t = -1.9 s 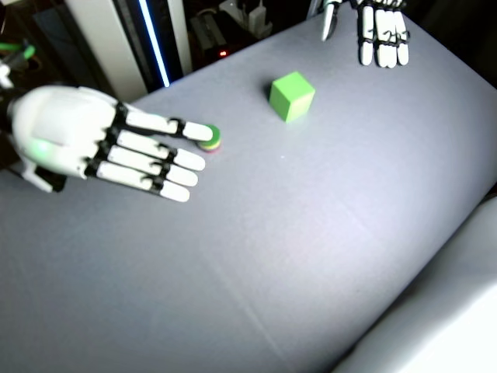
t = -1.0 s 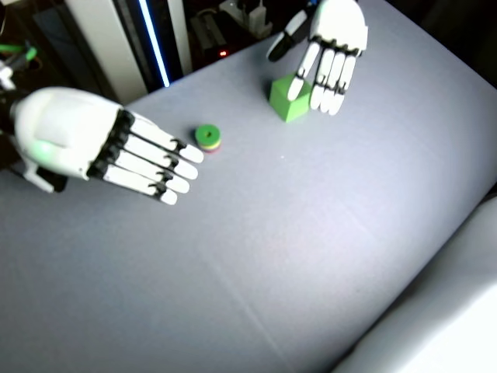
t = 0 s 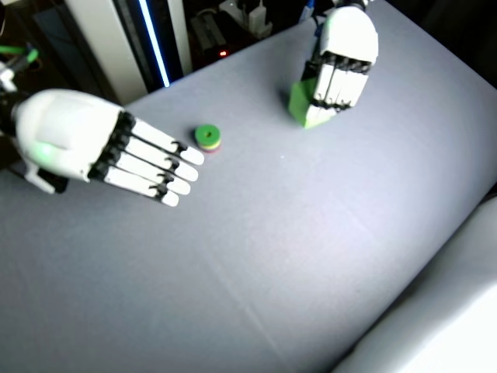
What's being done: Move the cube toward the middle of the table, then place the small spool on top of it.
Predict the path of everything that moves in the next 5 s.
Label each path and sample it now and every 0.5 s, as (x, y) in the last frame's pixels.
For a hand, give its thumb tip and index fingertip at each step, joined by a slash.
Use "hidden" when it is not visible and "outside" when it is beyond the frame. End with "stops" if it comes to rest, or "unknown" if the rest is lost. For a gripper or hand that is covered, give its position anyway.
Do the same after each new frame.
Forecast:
green cube: (311, 103) (312, 141) (312, 156) stops
left robot hand: (161, 134)/(203, 161) (163, 137)/(203, 163) (166, 137)/(207, 162) (167, 137)/(207, 162) (169, 134)/(207, 155) (182, 123)/(221, 126) (188, 123)/(229, 124) (192, 125)/(236, 127) (194, 128)/(240, 131) (195, 128)/(236, 134) (195, 129)/(231, 135)
right robot hand: (300, 85)/(310, 120) (301, 123)/(310, 161) (301, 138)/(309, 178) (299, 144)/(314, 189) (294, 126)/(320, 169) (300, 75)/(333, 100) (305, 58)/(342, 76) (310, 49)/(350, 62) (313, 44)/(353, 54) stops

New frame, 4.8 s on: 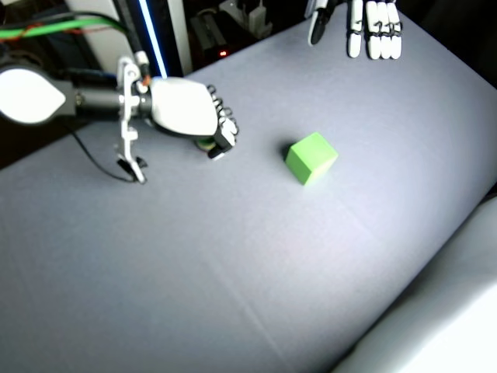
small green-topped striped spool: (206, 139) (202, 141) (200, 143) (207, 150) (216, 158) (217, 160) (216, 160) (216, 161) hidden hidden (269, 154)
left robot hand: (195, 128)/(232, 135) (194, 129)/(228, 136) (194, 130)/(226, 136) (200, 137)/(231, 142) (206, 145)/(245, 150) (204, 147)/(252, 151) (202, 150)/(244, 155) (200, 153)/(237, 160) (200, 154)/(234, 161) (213, 153)/(248, 160) (258, 147)/(292, 155)
right robot hand: (311, 44)/(353, 57) (311, 45)/(353, 58) (311, 45)/(353, 59) (310, 46)/(351, 60) (309, 46)/(349, 62) (308, 47)/(348, 63) stops

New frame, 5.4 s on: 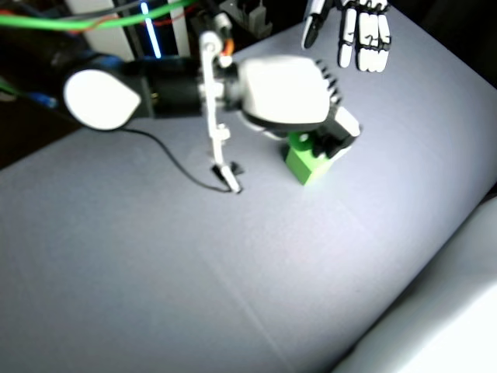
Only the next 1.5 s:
small green-topped striped spool: (304, 141) (315, 144) (318, 147) (321, 150)
left robot hand: (291, 137)/(327, 139) (299, 142)/(342, 145) (302, 145)/(343, 147) (304, 147)/(344, 149)

